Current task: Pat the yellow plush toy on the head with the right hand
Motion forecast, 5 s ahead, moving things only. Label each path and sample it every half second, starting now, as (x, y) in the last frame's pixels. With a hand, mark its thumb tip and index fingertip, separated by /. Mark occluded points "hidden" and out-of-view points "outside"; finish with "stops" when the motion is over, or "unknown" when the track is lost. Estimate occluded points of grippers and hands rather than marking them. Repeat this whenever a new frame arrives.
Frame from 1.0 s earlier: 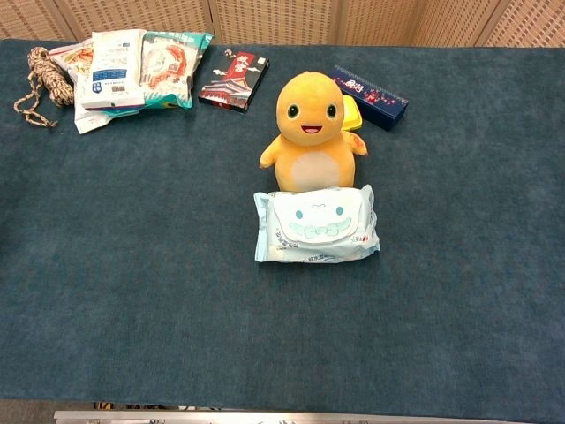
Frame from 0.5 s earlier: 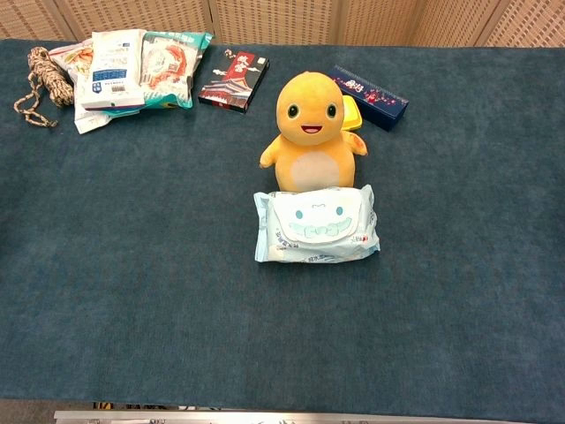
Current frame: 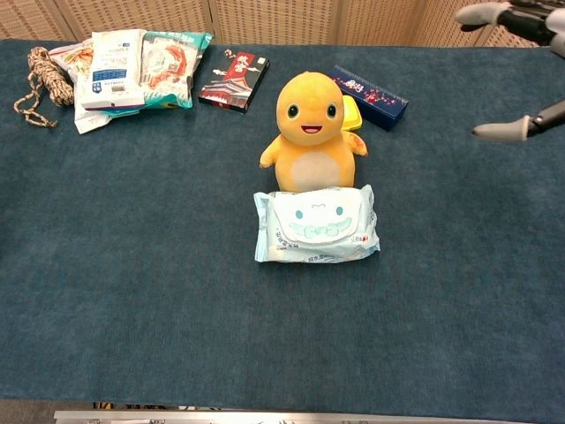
five-fingered robot hand: (472, 132)/(456, 17) (364, 117)/(342, 36) (294, 121)/(278, 52) (258, 131)/(248, 65) (260, 134)/(251, 71) (254, 130)/(244, 64) (253, 134)/(246, 76) (265, 115)/(260, 56) (252, 130)/(245, 68) (257, 128)/(252, 68) (281, 103)/(279, 42)

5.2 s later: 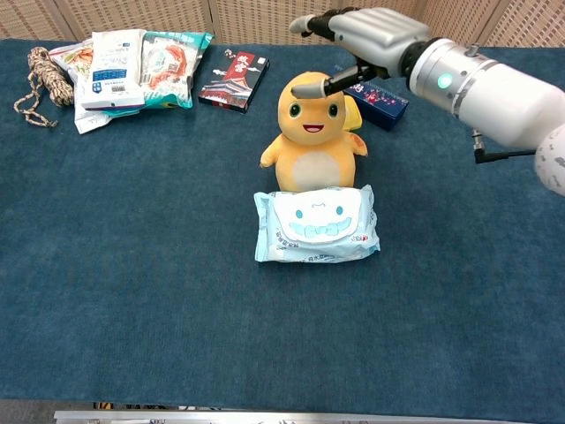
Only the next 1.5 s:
five-fingered robot hand: (292, 90)/(290, 28) (430, 93)/(430, 2) (523, 113)/(528, 2) outside

